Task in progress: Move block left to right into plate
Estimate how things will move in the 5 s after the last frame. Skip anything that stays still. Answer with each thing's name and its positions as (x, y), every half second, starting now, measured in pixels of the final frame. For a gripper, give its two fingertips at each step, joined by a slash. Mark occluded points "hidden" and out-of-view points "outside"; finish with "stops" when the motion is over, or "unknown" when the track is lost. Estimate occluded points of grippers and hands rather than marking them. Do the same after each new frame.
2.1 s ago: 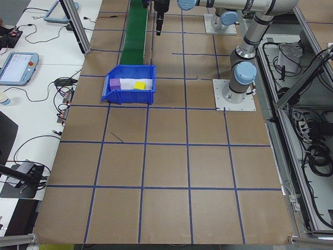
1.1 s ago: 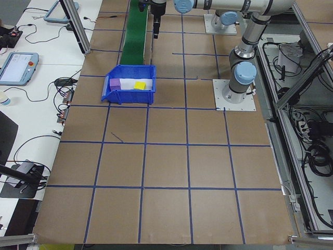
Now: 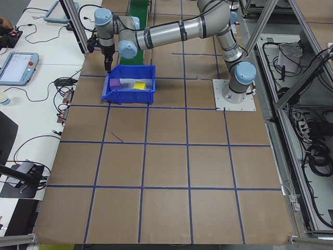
purple block: (115, 84) (115, 84) (115, 84) (115, 79) (116, 70) (122, 63) (128, 56) (134, 51) hidden hidden hidden
robot's left gripper: (109, 72)/(111, 61) (110, 83)/(111, 72) (113, 88)/(113, 80) (114, 88)/(114, 84) (113, 75)/(113, 71) (121, 56)/(122, 53) (128, 56)/(131, 48) (129, 53)/(133, 44) (127, 50)/(130, 40) (130, 69)/(132, 57) (134, 77)/(143, 67)

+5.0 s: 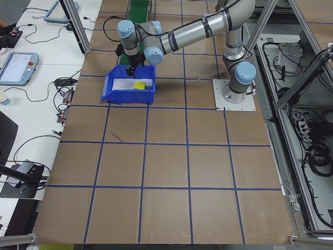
purple block: hidden hidden (135, 32) (135, 31) (136, 28) (136, 25) (136, 23) hidden hidden hidden hidden
yellow block: (139, 86) (139, 86) (139, 86) (139, 86) (139, 86) (139, 86) (138, 82) (134, 67) (129, 53) stops
robot's left gripper: (134, 77)/(143, 67) (132, 82)/(144, 75) (132, 87)/(144, 80) (132, 90)/(142, 82) (134, 92)/(142, 85) (137, 91)/(141, 87) (134, 88)/(138, 84) (126, 73)/(129, 69) (125, 55)/(127, 51) (126, 55)/(128, 50) (127, 55)/(131, 47)

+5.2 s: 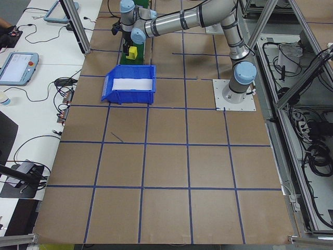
yellow block: (132, 53) (132, 49) (132, 46) (132, 43) (133, 40) (133, 37) (134, 34) (134, 32) (135, 29) (135, 26) (135, 23)
robot's left gripper: (127, 54)/(132, 46) (132, 42)/(136, 33) (147, 38)/(149, 28) (159, 38)/(161, 28) stops
robot's right gripper: outside outside outside outside (135, 1)/outside (135, 3)/(138, 1) (138, 0)/outside outside outside outside outside

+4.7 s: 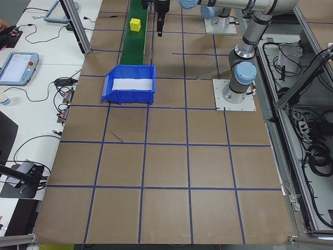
yellow block: (135, 24) (136, 22) (136, 19) (136, 17) (137, 14) (137, 12) (137, 9) (137, 7) (138, 4) (139, 2) (139, 1)
robot's right gripper: outside outside outside outside outside (134, 1)/outside (132, 0)/outside (132, 2)/(135, 0) (133, 4)/(136, 2) (138, 6)/(139, 5) outside

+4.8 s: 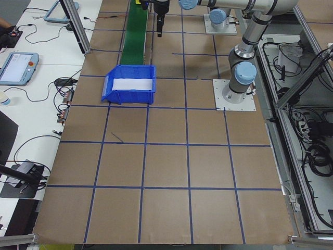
robot's right gripper: (140, 2)/(140, 1) outside outside outside outside outside outside outside outside outside outside

